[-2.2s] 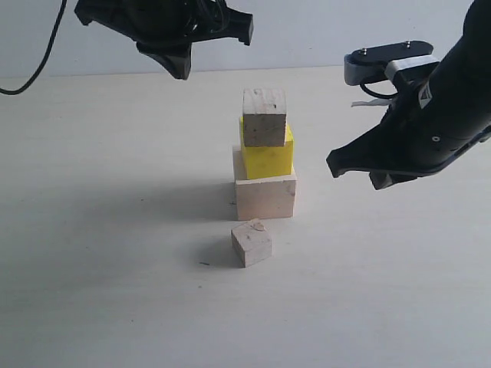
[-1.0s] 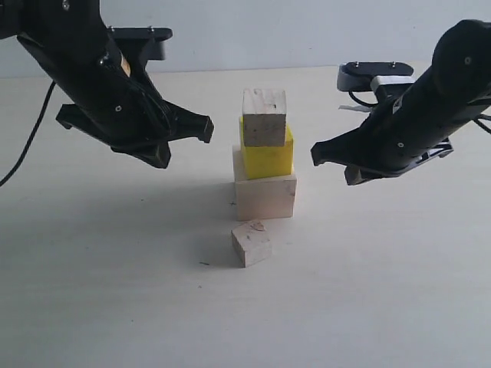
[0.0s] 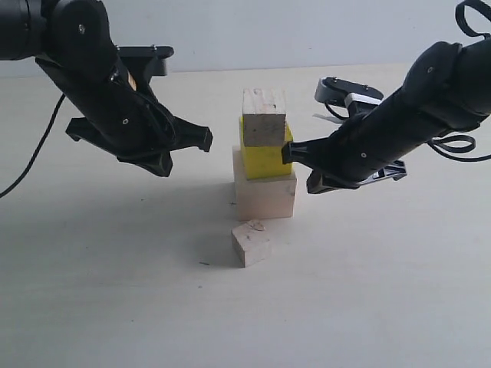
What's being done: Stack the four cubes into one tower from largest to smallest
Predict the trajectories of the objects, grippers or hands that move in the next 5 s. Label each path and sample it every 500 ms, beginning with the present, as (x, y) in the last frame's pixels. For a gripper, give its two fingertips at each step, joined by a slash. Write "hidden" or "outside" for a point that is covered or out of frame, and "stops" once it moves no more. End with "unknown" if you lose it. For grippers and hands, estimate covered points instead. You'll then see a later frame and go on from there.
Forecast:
large pale wooden cube: (265, 183) (259, 183) (254, 183) (250, 181) (247, 180) stops
yellow cube: (266, 148) (261, 147) (257, 147) (252, 145) (249, 145) stops
medium wooden cube: (265, 117) (258, 117) (253, 117) (247, 115) (243, 115) stops
robot's left gripper: (169, 170)/(169, 170) (170, 171)/(170, 171) (170, 172)/(170, 172) (169, 172)/(170, 172) (169, 173)/(169, 173) (166, 176)/(167, 177) (169, 168)/(170, 168) (169, 158)/(169, 158) (169, 158)/(170, 158) (173, 158)/(174, 158) (174, 157)/(174, 157)
robot's right gripper: (307, 189)/(307, 189) (290, 182)/(290, 182) (283, 177)/(284, 178) (275, 178)/(276, 178) (273, 170)/(273, 170) (275, 166)/(275, 166) (289, 144)/(289, 144) (285, 151)/(285, 151) (273, 141)/(273, 141) (248, 154)/(248, 154) (239, 138)/(240, 138)

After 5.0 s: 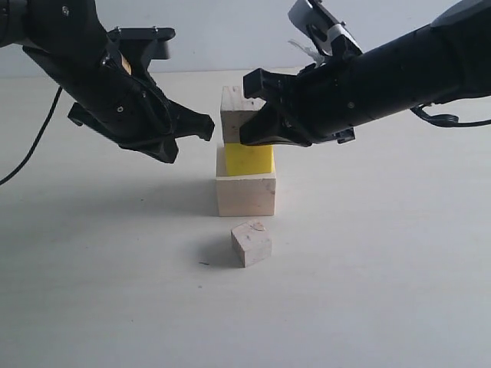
robot's left gripper: (174, 157)/(174, 157) (174, 157)/(175, 157) (174, 157)/(175, 157) (174, 157)/(175, 157) (174, 157)/(175, 157) (174, 157)/(175, 157) (174, 157)/(175, 157) (172, 160)/(173, 161) (169, 119)/(169, 119) (106, 105)/(106, 105) (47, 140)/(48, 140)
robot's right gripper: (239, 138)/(240, 138) (243, 130)/(244, 130) (241, 129)/(242, 129) (240, 124)/(240, 124) (239, 125)/(239, 125) (237, 119)/(237, 119) (234, 118)/(234, 118) (232, 109)/(232, 109) (316, 101)/(316, 101) (310, 135)/(310, 135) (304, 140)/(305, 140)

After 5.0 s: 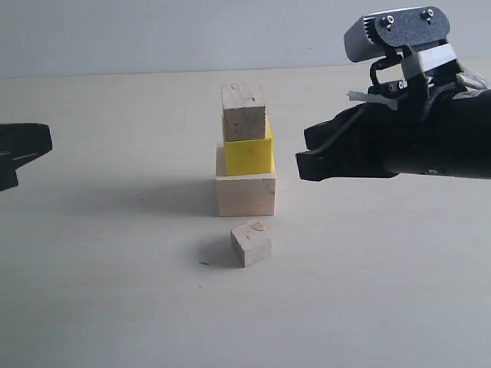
robot's left gripper: (47, 140)/(48, 140) (51, 197)/(51, 197) (51, 201)/(52, 201) (51, 202)/(52, 202) (52, 205)/(52, 205) (52, 208)/(52, 208) stops
robot's right gripper: (304, 140)/(305, 140) (309, 201)/(310, 201) (294, 224)/(294, 224) (418, 24)/(418, 24) (316, 64)/(316, 64) (358, 64)/(358, 63) (322, 120)/(323, 120) (280, 233)/(280, 233) (242, 238)/(257, 230) (230, 267)/(278, 238) (223, 271)/(270, 245)

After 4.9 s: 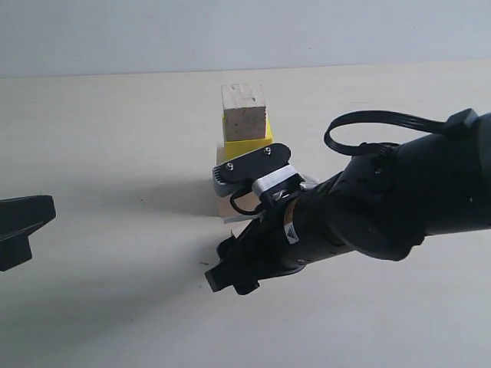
small wooden cube: (252, 243) (248, 242) (246, 241) hidden (244, 242) (237, 242) (239, 245) (285, 276) (281, 274) stops
robot's right gripper: (224, 270)/(271, 243) (218, 267)/(266, 242) (232, 271)/(277, 240) (223, 261)/(267, 229) (225, 273)/(267, 240) (219, 267)/(258, 239) (233, 267)/(261, 247) (286, 308)/(312, 288) (320, 268)/(320, 268) (281, 280)/(312, 236) (279, 253)/(307, 203)

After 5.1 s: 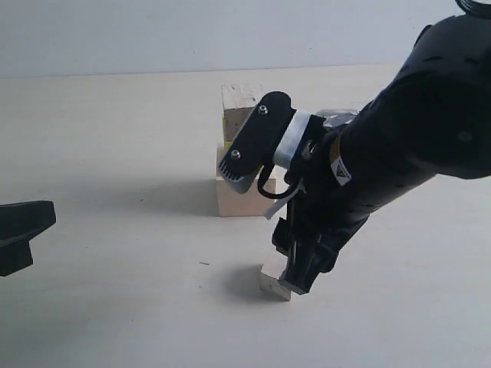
small wooden cube: (281, 274) (281, 274) hidden hidden hidden hidden hidden hidden hidden hidden (347, 40)
robot's right gripper: (283, 252)/(307, 199) (282, 285)/(298, 229) (268, 290)/(290, 236) (271, 306)/(293, 253) (266, 302)/(288, 252) (273, 311)/(293, 262) (268, 305)/(288, 255) (267, 295)/(282, 255) (283, 291)/(295, 255) (310, 174)/(341, 143) (332, 44)/(370, 29)

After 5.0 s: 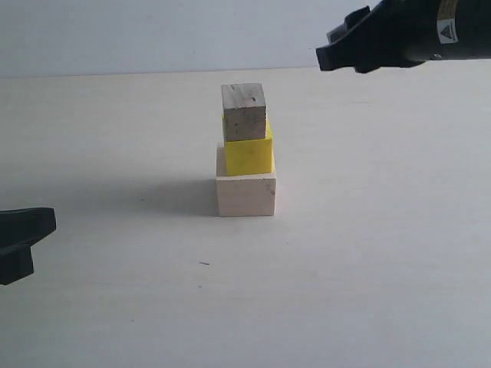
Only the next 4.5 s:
small wooden cube: (347, 40) (292, 29) (282, 35) (271, 40) (261, 51) (244, 64) (238, 52) (238, 64) (233, 74) (233, 77)
robot's right gripper: (332, 44)/(370, 29) (279, 29)/(307, 11) (272, 27)/(289, 4) (261, 24)/(272, 5) (255, 58)/(262, 33) (240, 72)/(247, 47) (233, 62)/(240, 36) (232, 71)/(239, 47) (227, 81)/(234, 58) (226, 85)/(232, 62)

